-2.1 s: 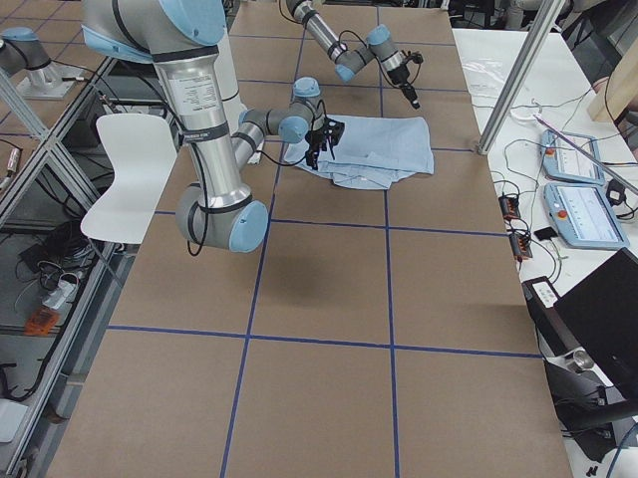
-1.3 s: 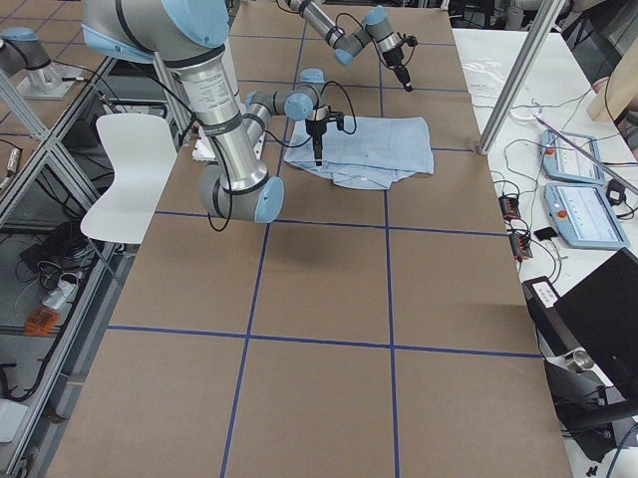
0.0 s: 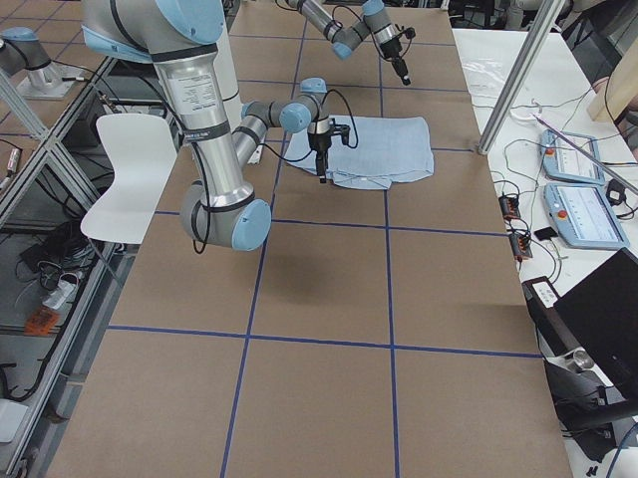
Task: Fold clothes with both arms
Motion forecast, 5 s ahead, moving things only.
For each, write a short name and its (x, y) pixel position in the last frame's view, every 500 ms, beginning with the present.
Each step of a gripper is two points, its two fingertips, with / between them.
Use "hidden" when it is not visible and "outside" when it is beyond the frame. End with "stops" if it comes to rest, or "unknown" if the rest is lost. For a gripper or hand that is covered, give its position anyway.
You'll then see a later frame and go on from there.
robot's left gripper: (407, 85)/(409, 86) (402, 87)/(404, 87) (389, 83)/(394, 81) (386, 80)/(393, 78) (386, 81)/(393, 78) (386, 81)/(393, 78) (386, 81)/(393, 78) (385, 80)/(392, 78) (385, 79)/(392, 77) (385, 78)/(392, 75) (371, 82)/(380, 78)
robot's right gripper: (326, 170)/(324, 183) (318, 150)/(303, 164) (308, 142)/(288, 153) (300, 145)/(281, 153) (297, 148)/(280, 156) (296, 152)/(281, 158) (296, 155)/(282, 160) (296, 155)/(284, 160) (294, 156)/(288, 158) (294, 155)/(293, 155) (296, 151)/(296, 151)

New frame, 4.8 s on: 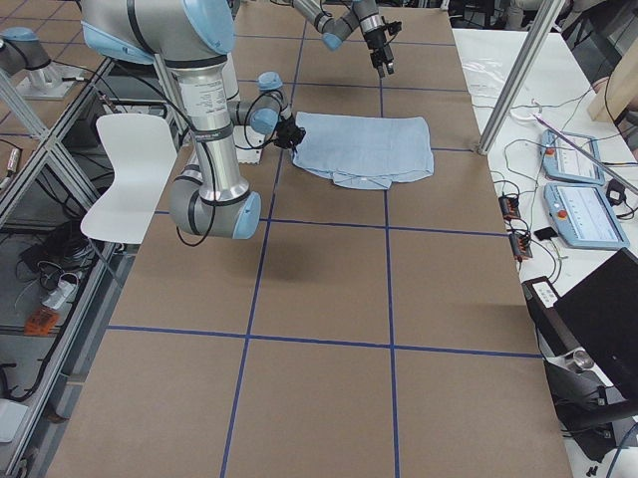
robot's left gripper: (383, 79)/(391, 76) (343, 88)/(353, 85) (309, 103)/(319, 105) (300, 110)/(309, 113) (296, 113)/(304, 116) (295, 114)/(303, 117) (295, 115)/(302, 119) (297, 118)/(301, 119) (301, 117)/(301, 117) (289, 104)/(289, 104) (291, 94)/(291, 94)
robot's right gripper: (296, 153)/(296, 153) (296, 150)/(296, 150) (296, 150)/(295, 150) (295, 150)/(295, 150) (295, 150)/(295, 150) (295, 150)/(295, 150) (295, 150)/(295, 150) (295, 150)/(294, 150) (294, 151)/(294, 151) (286, 146)/(286, 147) (295, 134)/(295, 134)

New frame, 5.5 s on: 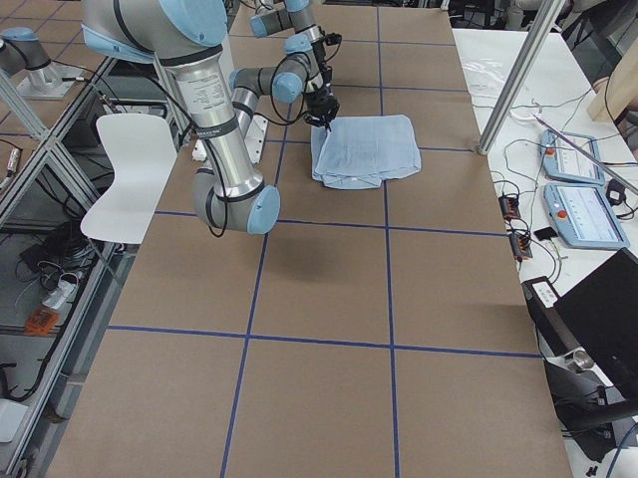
light blue shirt: (361, 148) (371, 150) (376, 150) (382, 150) stops
robot's left gripper: (330, 95)/(330, 95) (375, 102)/(375, 102) (404, 111)/(404, 111) (415, 110)/(415, 110) (414, 110)/(418, 111) (421, 90)/(426, 93) (424, 42)/(423, 48) outside outside outside outside
robot's right gripper: (329, 132)/(329, 132) (371, 144)/(371, 144) (403, 154)/(403, 154) (418, 154)/(418, 154) (423, 152)/(418, 155) (445, 166)/(431, 181) (455, 222)/(449, 245) (438, 286)/(443, 317) (410, 309)/(416, 344) (392, 295)/(395, 329) (361, 285)/(364, 318)

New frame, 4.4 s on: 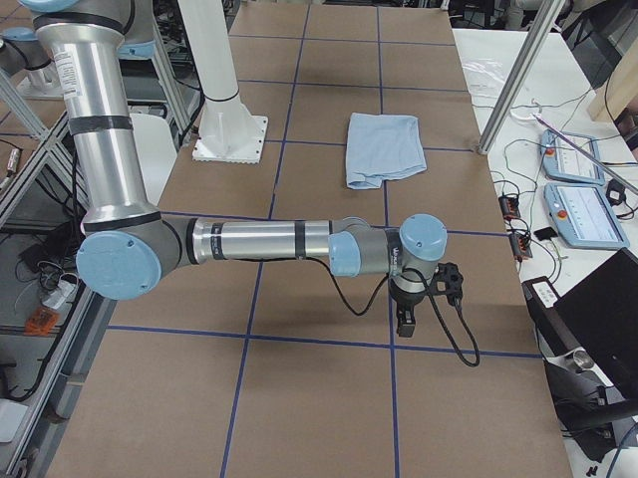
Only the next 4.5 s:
robot's left gripper: outside outside outside outside outside outside outside outside outside/(356, 3) outside/(355, 3)
robot's right gripper: (398, 297)/(401, 332) (367, 288)/(369, 321) (360, 285)/(362, 317) (361, 287)/(364, 320) (361, 289)/(364, 321) (356, 291)/(357, 324) stops

